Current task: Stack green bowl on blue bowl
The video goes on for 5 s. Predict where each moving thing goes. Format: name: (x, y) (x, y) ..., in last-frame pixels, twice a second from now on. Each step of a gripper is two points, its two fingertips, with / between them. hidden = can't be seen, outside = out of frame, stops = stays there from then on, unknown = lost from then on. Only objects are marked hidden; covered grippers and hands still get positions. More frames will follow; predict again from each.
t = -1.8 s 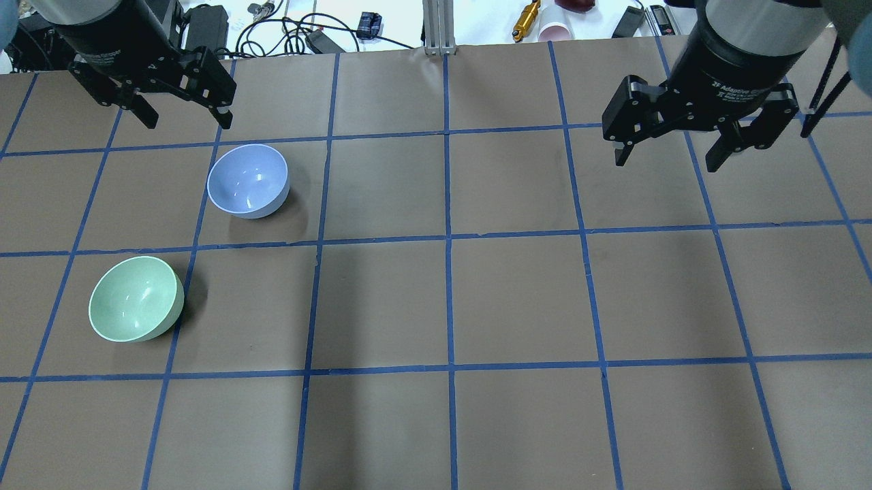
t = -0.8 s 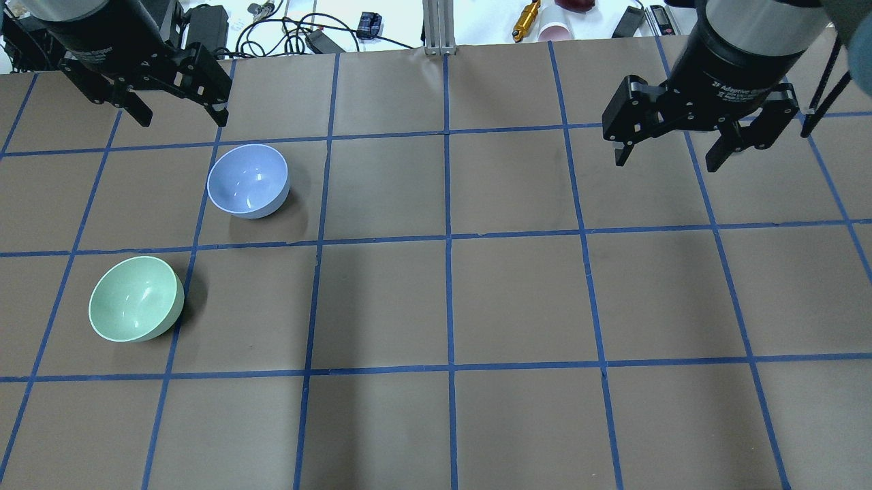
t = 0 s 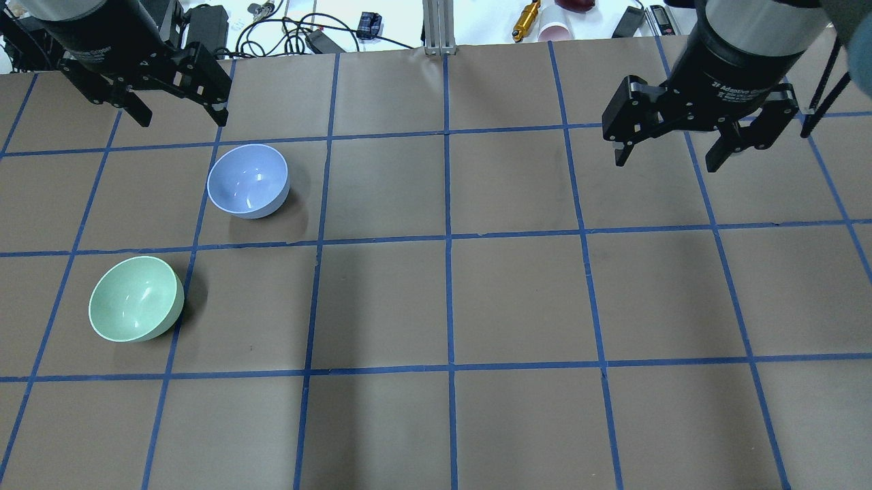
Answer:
robot's left gripper: (151, 120)/(222, 120) (150, 123)/(220, 122) (127, 154)/(196, 152) (90, 193)/(153, 191) (66, 221)/(124, 217) (65, 247)/(117, 246) (60, 264)/(106, 267) (74, 287)/(116, 290) (80, 301)/(121, 304) (88, 309)/(128, 310) (95, 314)/(134, 314)

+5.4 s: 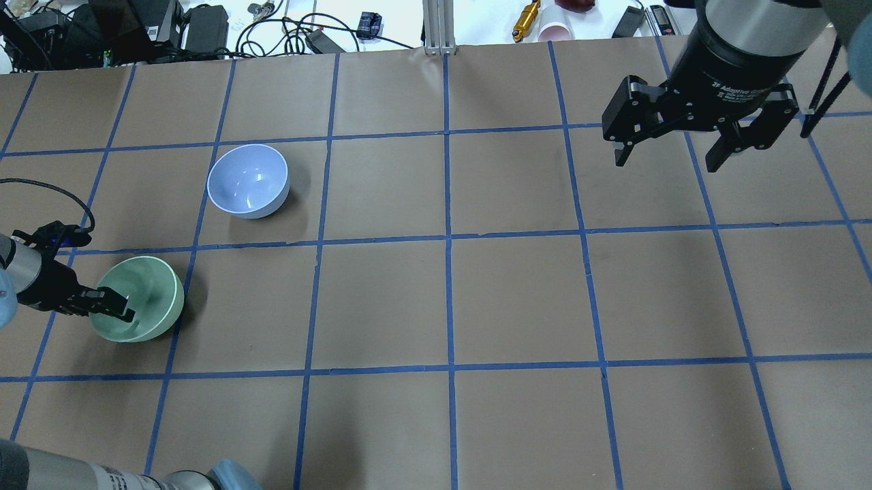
green bowl: (136, 299) (131, 306) (132, 304) (128, 291) (121, 257) (134, 212) (169, 180) (200, 158) (211, 147) (218, 146) (218, 150)
robot's left gripper: (103, 317)/(134, 316) (119, 318)/(125, 318) (116, 315)/(123, 315) (107, 299)/(110, 299) (100, 269)/(104, 268) (112, 220)/(116, 220) (147, 196)/(150, 194) (185, 177)/(188, 175) (193, 166)/(196, 165) stops

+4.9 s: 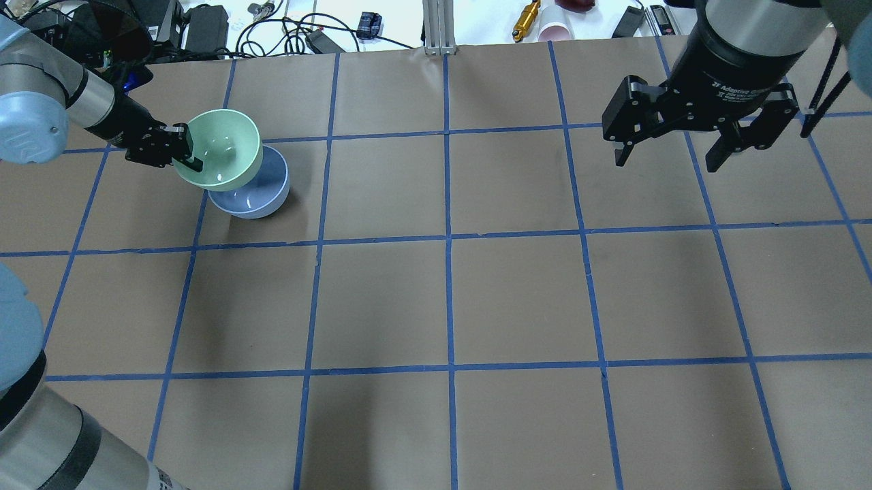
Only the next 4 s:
green bowl: (217, 150) (225, 155) (244, 176) stops
robot's left gripper: (197, 168)/(200, 167) (203, 169)/(206, 168) (198, 173)/(214, 167) (173, 168)/(211, 157) (175, 154)/(225, 149) (198, 146)/(255, 142) (201, 147)/(264, 148) stops

